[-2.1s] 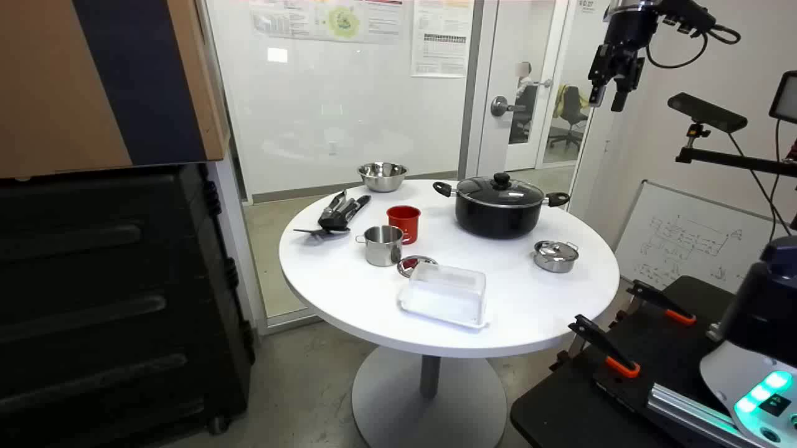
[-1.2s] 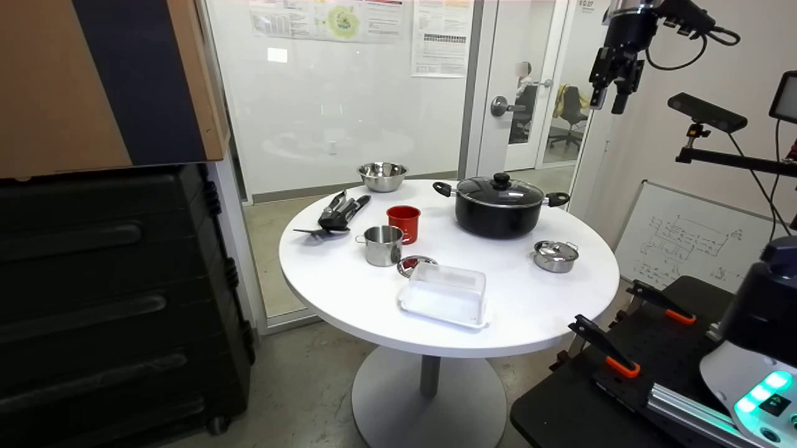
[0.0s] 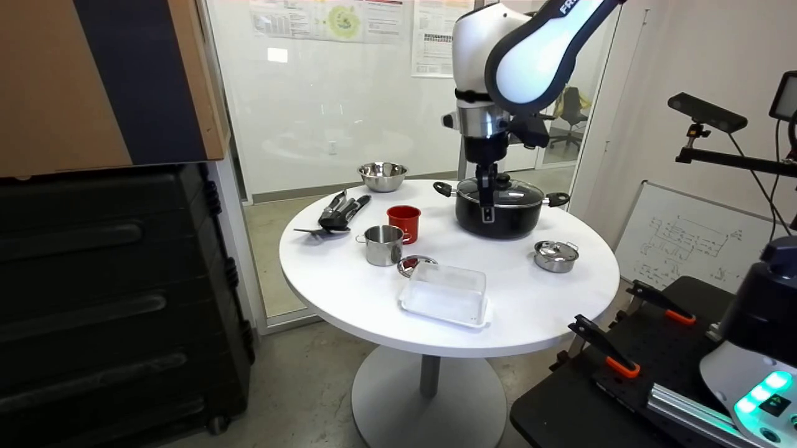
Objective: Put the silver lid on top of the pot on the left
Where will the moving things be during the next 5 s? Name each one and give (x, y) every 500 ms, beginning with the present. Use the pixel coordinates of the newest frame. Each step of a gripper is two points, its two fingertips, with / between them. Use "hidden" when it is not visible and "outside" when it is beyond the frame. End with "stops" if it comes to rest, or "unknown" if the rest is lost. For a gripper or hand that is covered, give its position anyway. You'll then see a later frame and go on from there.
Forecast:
gripper: (488, 199)/(488, 220) (479, 208)/(472, 230) (478, 209)/(472, 231) (467, 222)/(463, 243) (450, 231)/(447, 253) (438, 241)/(431, 262) (426, 249)/(416, 271) (429, 250)/(415, 270) (429, 253)/(417, 269) (424, 260)/(421, 265) (422, 263)/(422, 263)

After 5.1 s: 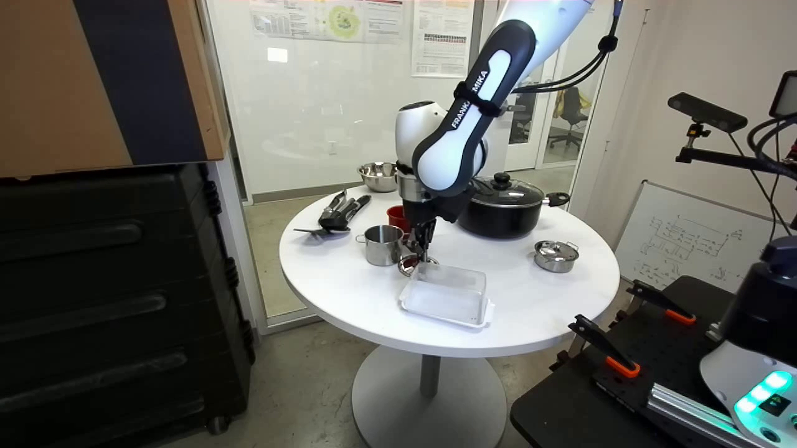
small silver lid: (418, 265) (416, 249) (423, 243) (418, 231) (404, 224) (388, 227) (377, 230) (371, 231) (370, 231) (372, 232) (375, 236)
gripper: (422, 263)/(422, 263) (420, 246)/(419, 246) (426, 239)/(426, 240) (424, 229)/(424, 229) (407, 218)/(407, 218) (392, 222)/(392, 222) (379, 225)/(378, 225) (375, 226)/(374, 226) stops

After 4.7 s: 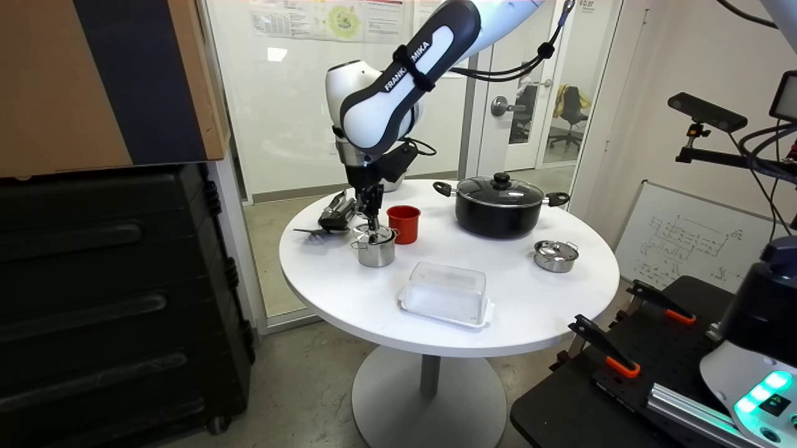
gripper: (375, 229)/(375, 229) (380, 232)/(380, 233) (385, 234)/(385, 234) (390, 237)/(390, 237) (389, 237)/(389, 237) (387, 234)/(387, 234) (384, 228)/(384, 229) (383, 227)/(383, 228) (381, 231)/(381, 232) stops

